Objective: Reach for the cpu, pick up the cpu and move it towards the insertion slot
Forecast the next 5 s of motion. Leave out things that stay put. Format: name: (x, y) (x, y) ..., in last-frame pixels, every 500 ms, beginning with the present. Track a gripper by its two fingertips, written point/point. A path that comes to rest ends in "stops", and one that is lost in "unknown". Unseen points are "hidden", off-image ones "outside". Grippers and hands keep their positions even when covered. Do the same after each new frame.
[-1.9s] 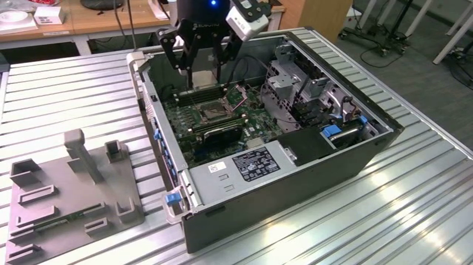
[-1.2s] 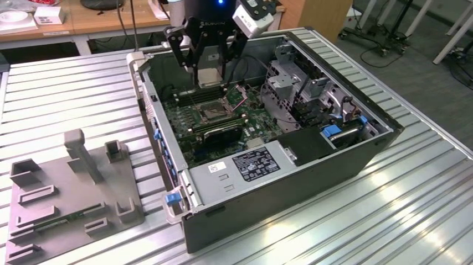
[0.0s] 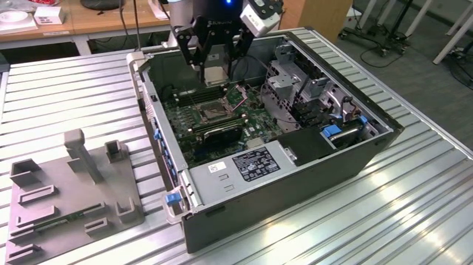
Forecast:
square silver CPU: (216, 75) (216, 75) (219, 75) (222, 73) (224, 71) (227, 70) (229, 69) (231, 68) (232, 66) stops
gripper: (225, 76)/(203, 80) (224, 76)/(203, 81) (226, 76)/(205, 81) (229, 74)/(209, 79) (232, 73)/(212, 77) (234, 71)/(214, 75) (236, 70)/(217, 74) (238, 69)/(219, 73) (240, 68)/(221, 71) stops

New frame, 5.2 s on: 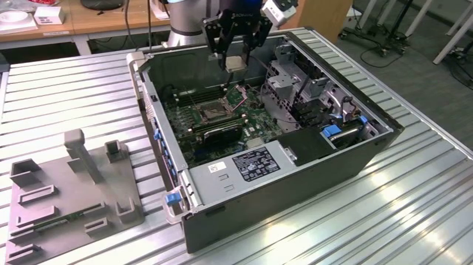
square silver CPU: (235, 63) (236, 62) (235, 60) (235, 57) (238, 56) (236, 55) (232, 55) (229, 55) (225, 55) (222, 55) (219, 56)
gripper: (242, 65)/(223, 68) (243, 64)/(224, 67) (242, 61)/(224, 64) (242, 59)/(223, 62) (245, 58)/(227, 61) (246, 57)/(229, 60) (246, 57)/(228, 60) (239, 57)/(221, 59) (232, 57)/(214, 60) (230, 58)/(213, 61) (227, 59)/(209, 62)

